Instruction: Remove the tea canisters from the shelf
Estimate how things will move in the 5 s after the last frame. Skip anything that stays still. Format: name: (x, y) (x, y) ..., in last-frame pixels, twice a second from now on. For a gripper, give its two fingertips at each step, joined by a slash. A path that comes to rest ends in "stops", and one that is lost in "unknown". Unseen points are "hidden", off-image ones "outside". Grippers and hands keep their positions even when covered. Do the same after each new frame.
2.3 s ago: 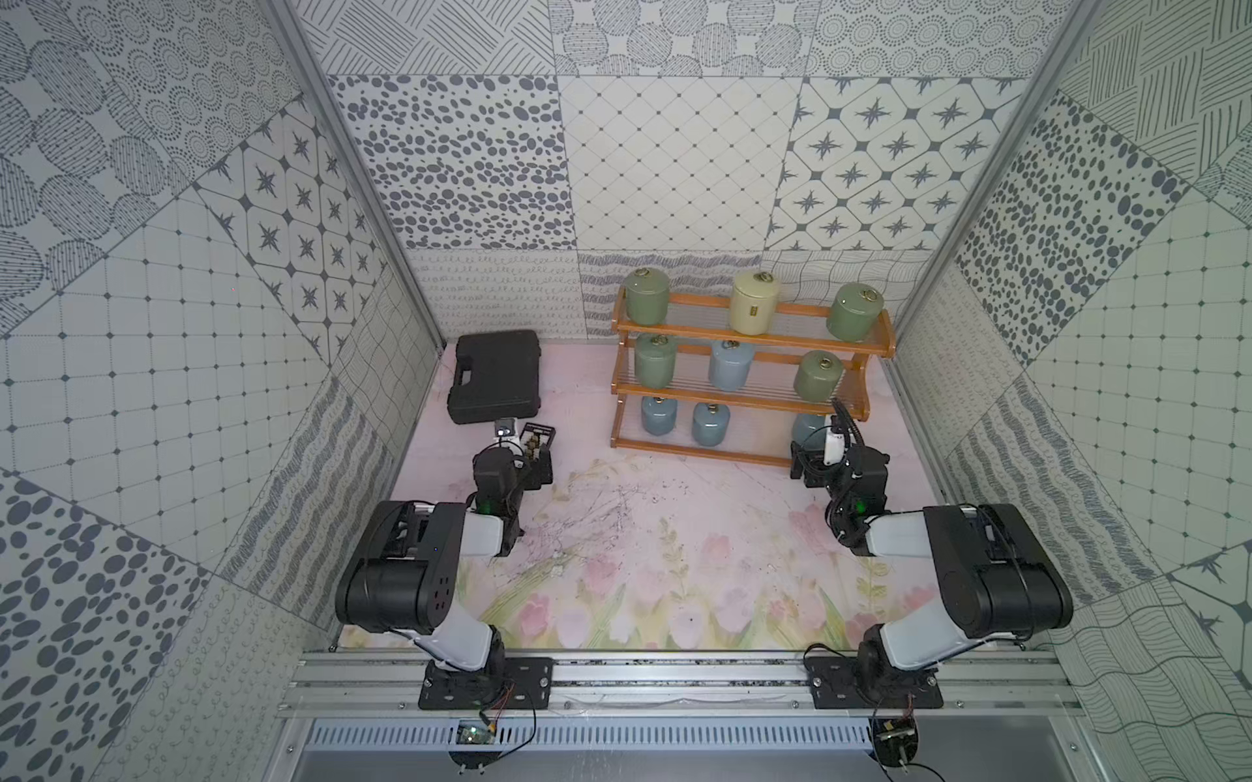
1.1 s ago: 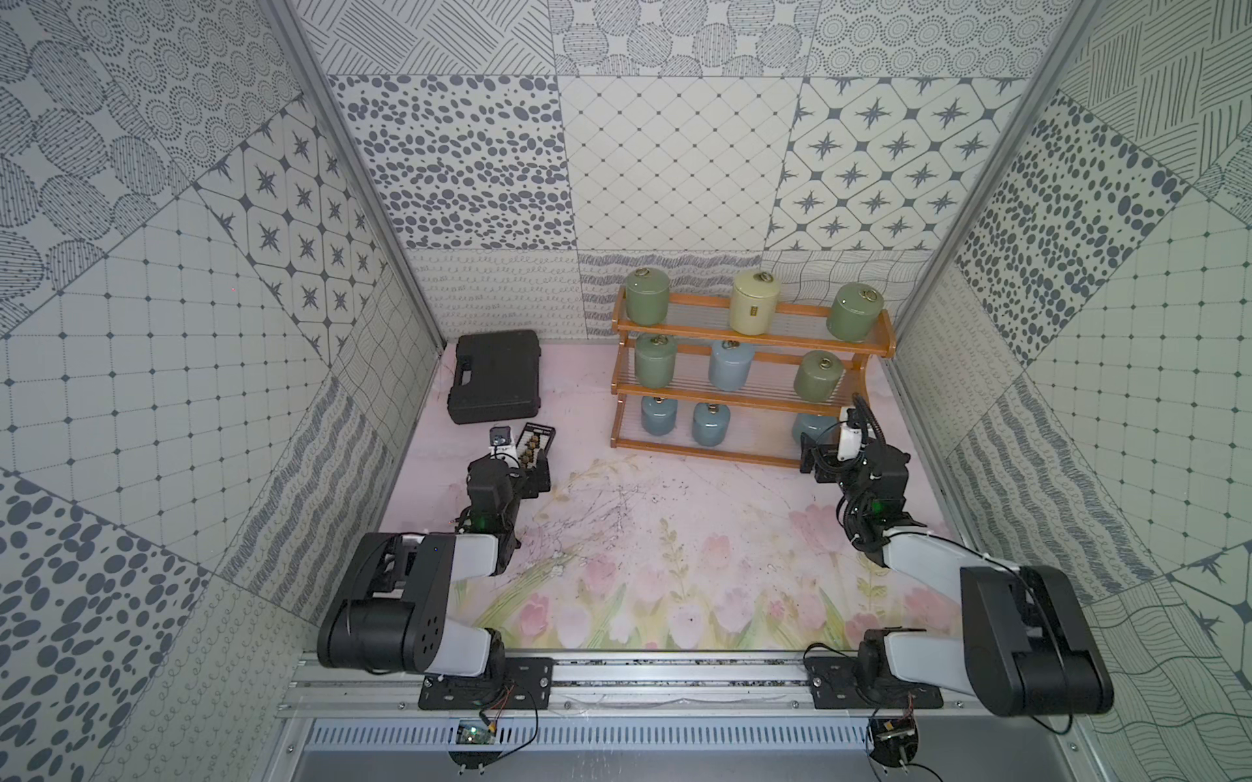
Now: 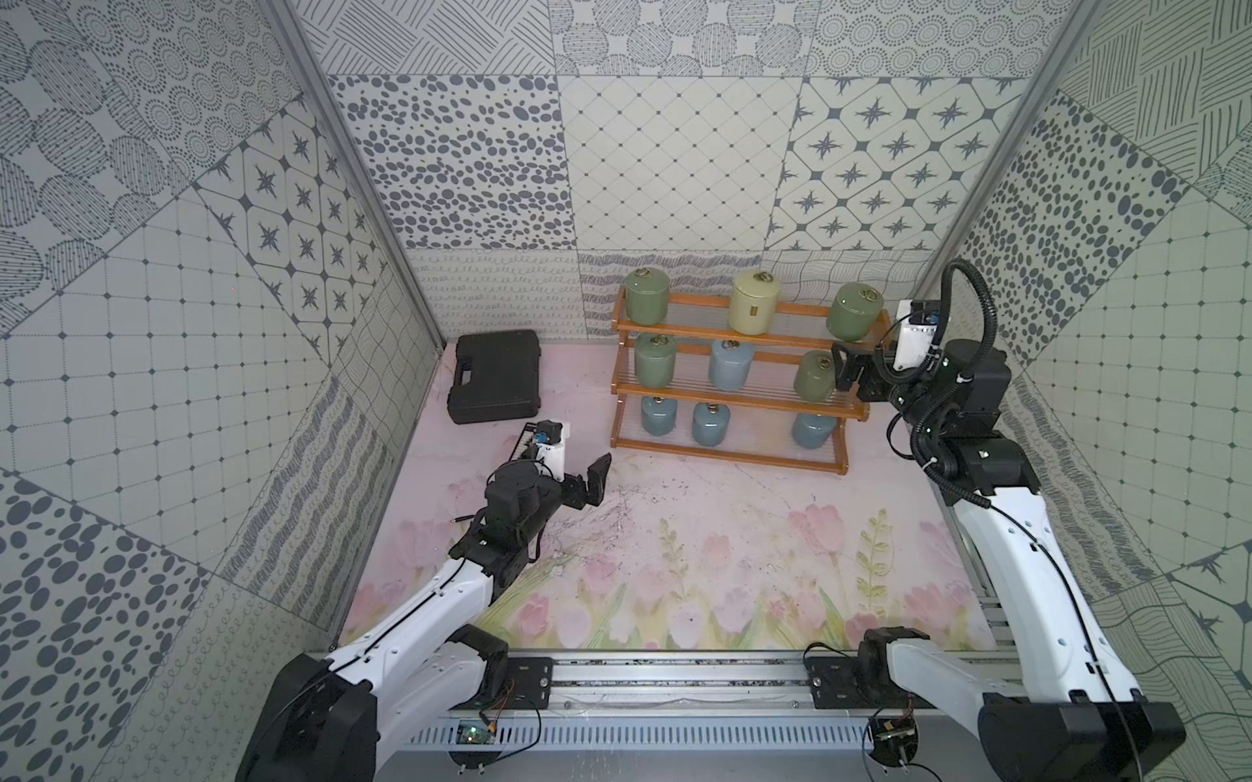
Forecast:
green tea canister: (855, 311) (855, 311) (855, 311) (855, 311) (855, 311) (850, 312) (829, 325) (792, 365) (750, 415) (712, 463) (685, 517)
robot's right gripper: (834, 345)/(889, 345) (837, 313)/(892, 315) (832, 303)/(885, 304) (827, 302)/(879, 303) (825, 303)/(871, 303) (825, 302)/(865, 302) (806, 318)/(845, 314) (769, 361)/(806, 350) (731, 416)/(764, 397) (688, 473)/(715, 446) (658, 555)/(678, 518)

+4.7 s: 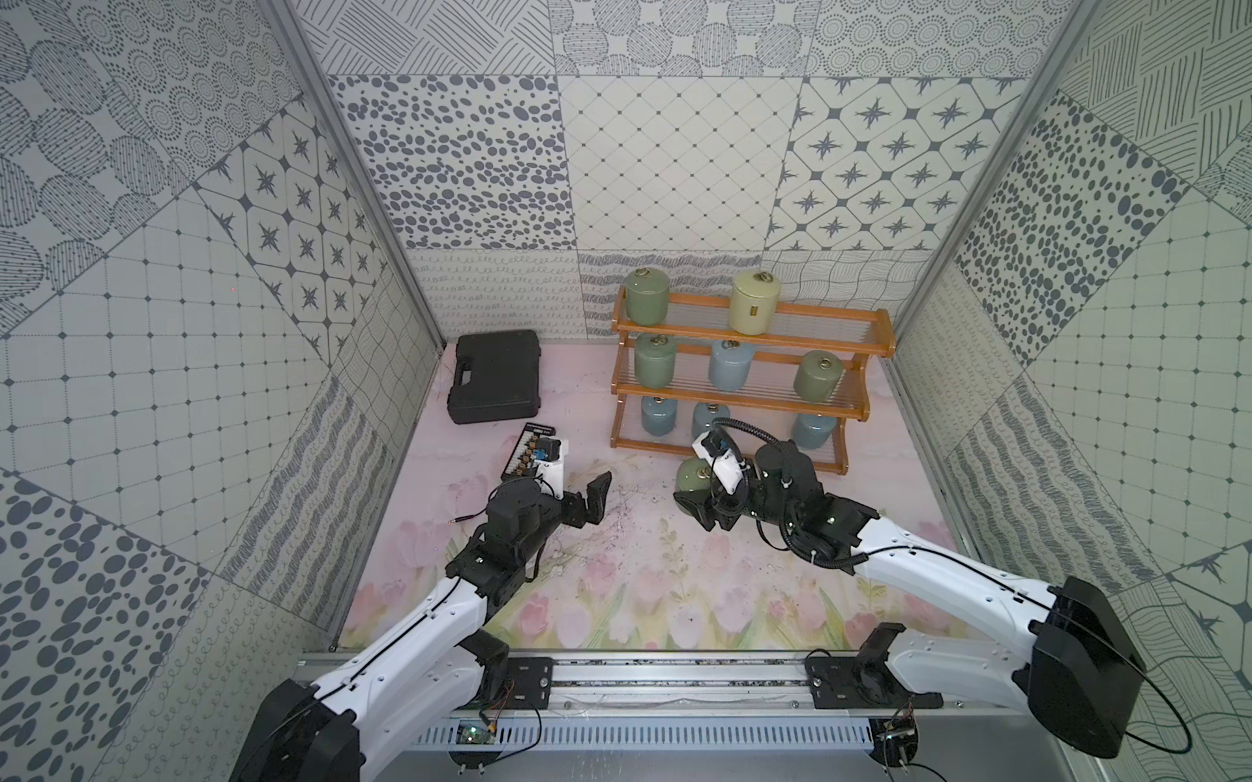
green tea canister: (696, 483) (677, 540) (673, 577) (674, 588) stops
robot's left gripper: (563, 464)/(609, 476) (561, 468)/(607, 477) (561, 469)/(607, 477) (561, 471)/(607, 477) (561, 476)/(606, 481) (561, 478)/(606, 482) (556, 473)/(602, 478) (563, 433)/(611, 443) (570, 345)/(617, 360) (598, 276)/(637, 292) (625, 275)/(659, 288)
robot's right gripper: (674, 498)/(699, 467) (651, 573)/(670, 533) (655, 601)/(673, 559) (656, 614)/(674, 571) (653, 614)/(672, 571) (656, 618)/(680, 567) (665, 607)/(691, 554) (660, 593)/(687, 539) (669, 519)/(703, 478) (663, 519)/(694, 480) (661, 523)/(691, 484)

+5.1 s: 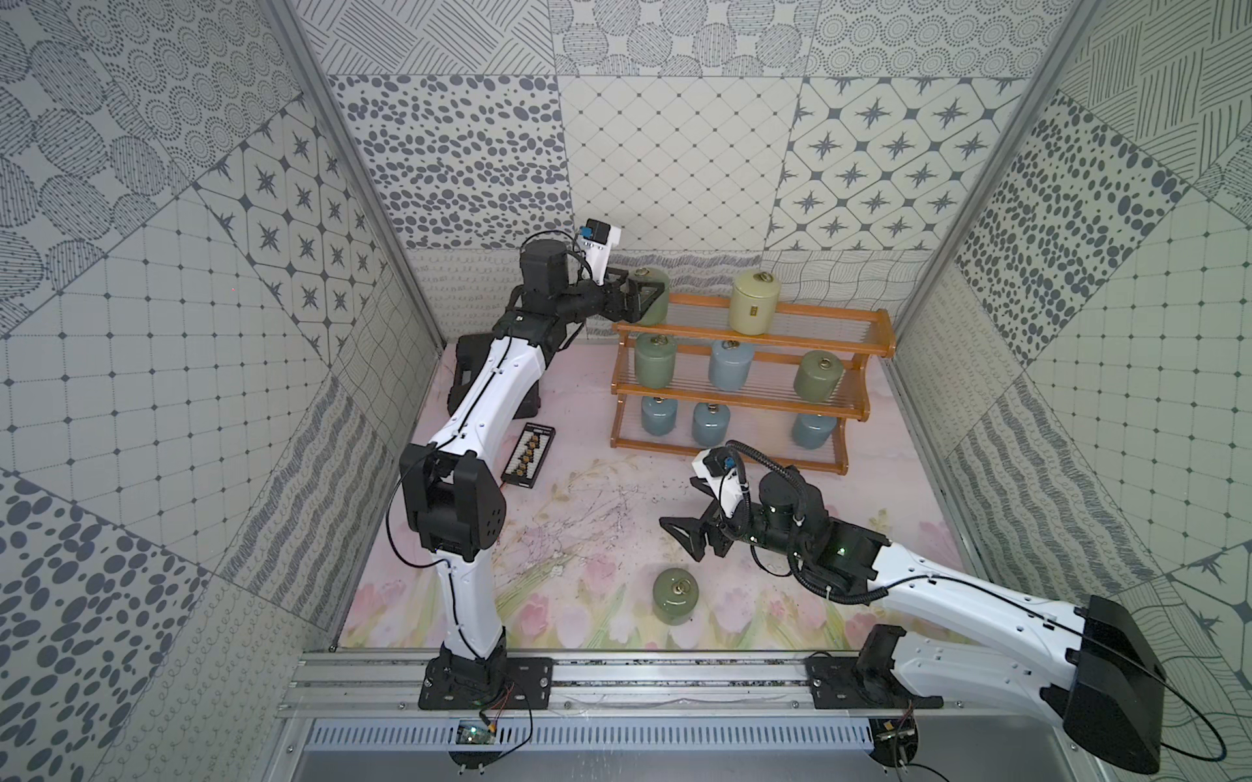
green tea canister: (648, 295) (651, 295) (651, 295) (653, 295) (653, 297) (650, 312) (637, 356) (621, 425) (614, 501) (616, 552) (619, 562)
robot's left gripper: (632, 275)/(665, 288) (646, 277)/(682, 293) (652, 274)/(687, 291) (656, 275)/(686, 290) (657, 278)/(687, 292) (654, 290)/(684, 304) (637, 335)/(668, 350) (615, 407)/(647, 423) (611, 481)/(643, 500) (609, 536)/(642, 558) (613, 536)/(648, 557)
robot's right gripper: (660, 523)/(690, 484) (661, 527)/(690, 488) (662, 528)/(691, 491) (663, 530)/(693, 492) (666, 529)/(696, 492) (669, 525)/(700, 488) (676, 525)/(708, 488) (697, 520)/(733, 485) (716, 519)/(756, 487) (722, 524)/(762, 492) (725, 526)/(765, 494)

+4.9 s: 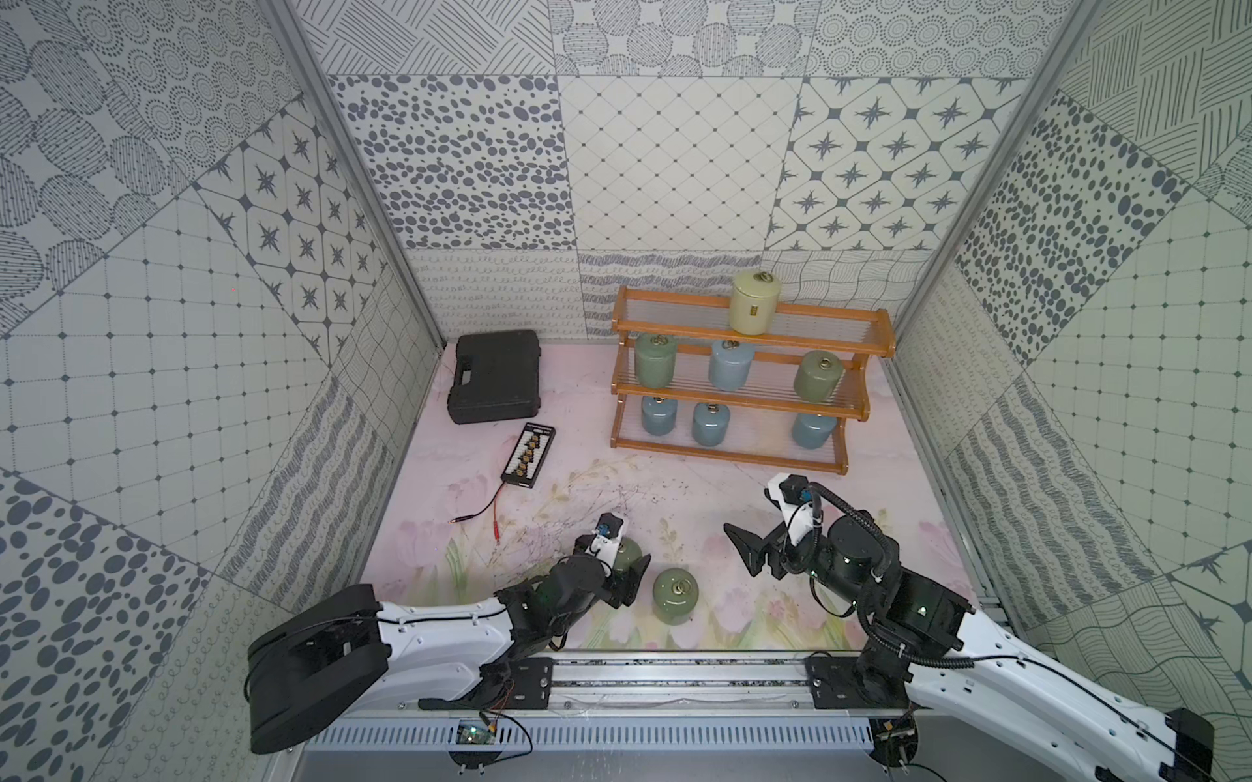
green tea canister: (620, 561) (616, 565) (613, 568) (610, 570) (610, 574) (610, 578) stops
robot's left gripper: (613, 536)/(648, 558) (608, 539)/(645, 558) (601, 543)/(639, 560) (599, 546)/(638, 561) (598, 550)/(638, 565) (597, 552)/(637, 567) (593, 555)/(636, 571) (595, 552)/(638, 569) (585, 547)/(627, 558) (586, 542)/(621, 549) (598, 553)/(626, 557)

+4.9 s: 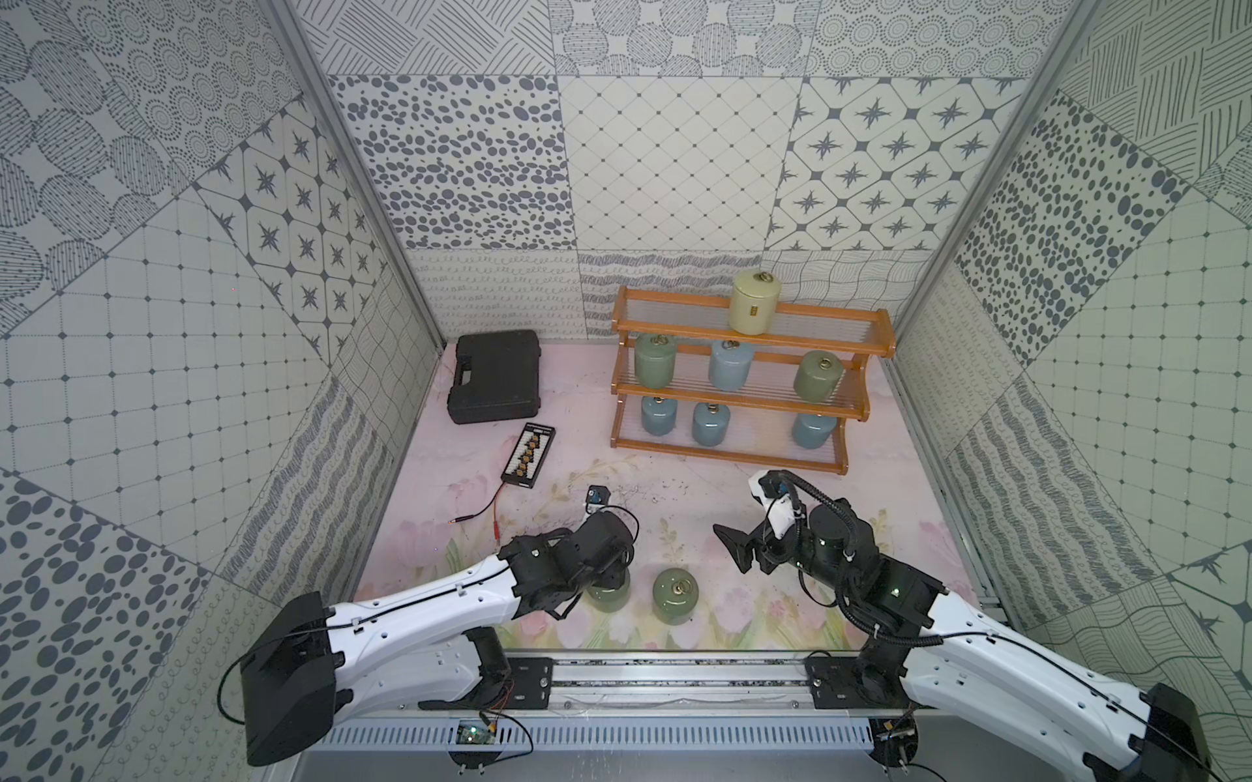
robot's left gripper: (597, 551)/(625, 555) (606, 563)/(634, 567) (595, 560)/(634, 567) (589, 512)/(633, 517) (606, 483)/(651, 495) (617, 475)/(661, 490) (614, 478)/(657, 495) (610, 481)/(653, 496) (604, 482)/(648, 498) stops
robot's right gripper: (714, 528)/(752, 495) (715, 528)/(752, 495) (718, 524)/(756, 492) (734, 434)/(778, 414) (748, 356)/(793, 341) (742, 316)/(787, 303) (738, 294)/(785, 282) (732, 293)/(777, 281) (725, 294)/(770, 283) stops

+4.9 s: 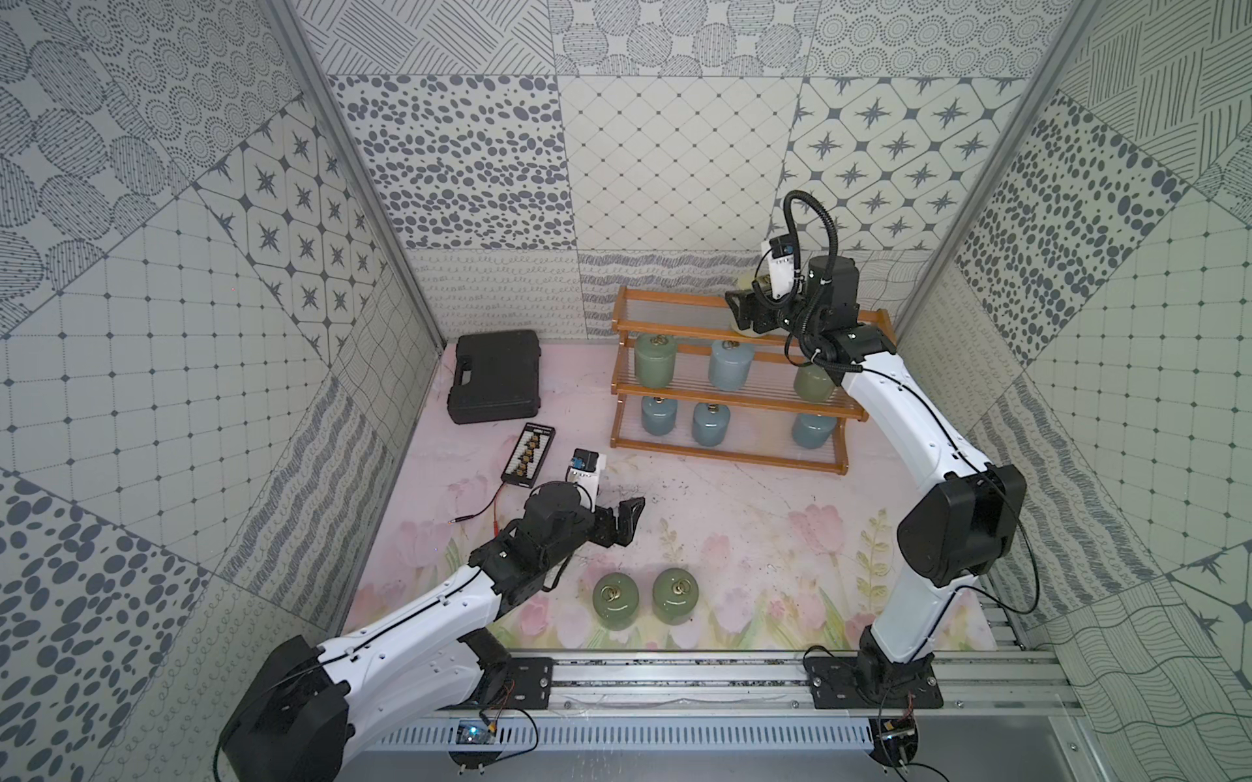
cream tea canister: (757, 303) (763, 341) (751, 414) (749, 502) (742, 542) (739, 565) (741, 572) stops
robot's left gripper: (598, 487)/(643, 501) (595, 487)/(640, 500) (594, 490)/(638, 504) (587, 502)/(630, 515) (582, 509)/(626, 522) stops
robot's right gripper: (726, 296)/(763, 285) (735, 323)/(771, 308) (721, 419)/(754, 396) (721, 507)/(752, 479) (715, 553)/(746, 524) (716, 573)/(747, 543) (715, 576)/(747, 548) (712, 575)/(751, 544) (713, 566)/(755, 538) (717, 564)/(755, 545) (710, 580)/(746, 560)

